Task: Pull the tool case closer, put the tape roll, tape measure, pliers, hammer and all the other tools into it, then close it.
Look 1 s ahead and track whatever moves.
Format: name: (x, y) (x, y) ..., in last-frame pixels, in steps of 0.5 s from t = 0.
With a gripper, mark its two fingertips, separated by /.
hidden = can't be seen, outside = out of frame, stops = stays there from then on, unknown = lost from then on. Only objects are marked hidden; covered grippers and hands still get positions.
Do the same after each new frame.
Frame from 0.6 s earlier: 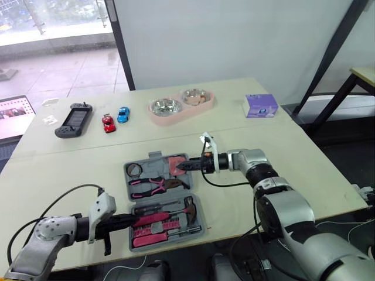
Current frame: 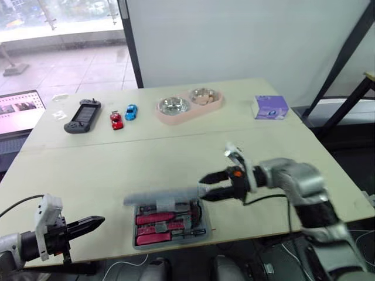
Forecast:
left gripper: (105, 218)/(104, 220) (93, 207)/(93, 208) (84, 203)/(83, 205)
right gripper: (199, 181)/(200, 198) (229, 161)/(225, 186) (241, 173)/(238, 200)

